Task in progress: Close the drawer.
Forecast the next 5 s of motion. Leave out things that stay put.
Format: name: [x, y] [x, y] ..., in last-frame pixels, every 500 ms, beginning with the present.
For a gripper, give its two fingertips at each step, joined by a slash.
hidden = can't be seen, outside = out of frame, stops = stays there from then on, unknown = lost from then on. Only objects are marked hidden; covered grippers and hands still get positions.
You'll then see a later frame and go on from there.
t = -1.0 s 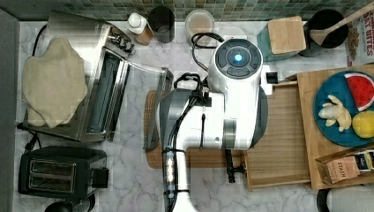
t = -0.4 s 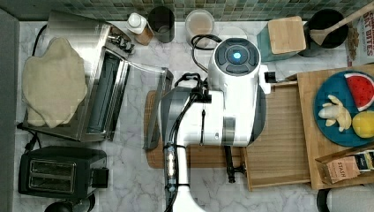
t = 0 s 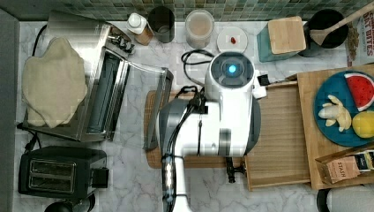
wooden drawer with black handle: [273, 136] [273, 136] [273, 136] [273, 136] [273, 136] [273, 136] [286, 135] [305, 133] [325, 130] stops
gripper: [222, 110]/[217, 107] [210, 121]/[204, 120] [207, 116]/[202, 117] [208, 124]/[203, 125] [208, 136]/[203, 137] [218, 140]/[214, 140] [233, 135]/[228, 136] [254, 132]/[250, 132] [277, 129]/[273, 130] [280, 128]/[275, 128] [281, 126]/[277, 127]

